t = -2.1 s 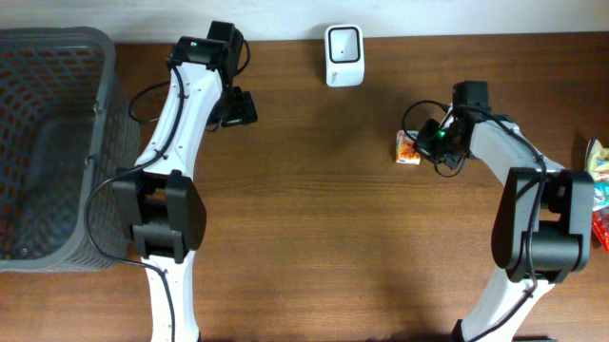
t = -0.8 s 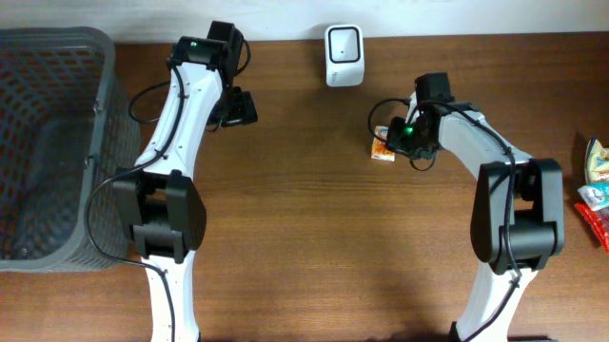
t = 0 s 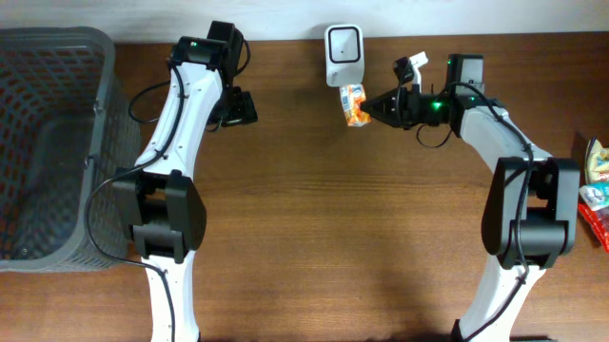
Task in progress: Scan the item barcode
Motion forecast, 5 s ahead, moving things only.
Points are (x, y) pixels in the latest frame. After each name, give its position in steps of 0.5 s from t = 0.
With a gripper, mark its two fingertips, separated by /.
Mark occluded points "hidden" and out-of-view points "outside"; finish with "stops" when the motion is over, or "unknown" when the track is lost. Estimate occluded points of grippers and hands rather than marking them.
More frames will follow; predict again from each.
small orange box: (355, 105) (357, 80) (373, 48) hidden hidden hidden (546, 149) hidden (546, 149) stops
robot's right gripper: (363, 108)/(363, 108) (365, 83)/(365, 83) (384, 49)/(384, 49) (370, 22)/(371, 22) (404, 34)/(404, 34) (605, 126)/outside outside (513, 147)/(568, 180) (506, 168)/(564, 199) (516, 225)/(573, 254) (461, 210)/(508, 219)

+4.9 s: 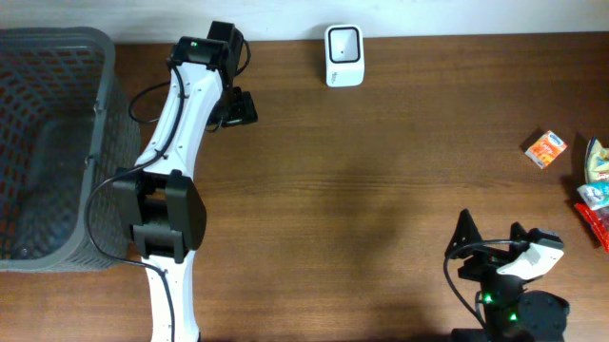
robot's left gripper: (199, 133)/(243, 123) (199, 133)/(243, 123) (199, 133)/(243, 123) (197, 139)/(241, 130) (170, 102)/(226, 98) (156, 212)/(216, 231) (152, 209)/(211, 220) (154, 211)/(208, 213) (149, 218)/(200, 213) stops
robot's right gripper: (464, 211)/(511, 223) (452, 197)/(500, 203) (440, 205)/(486, 208) stops

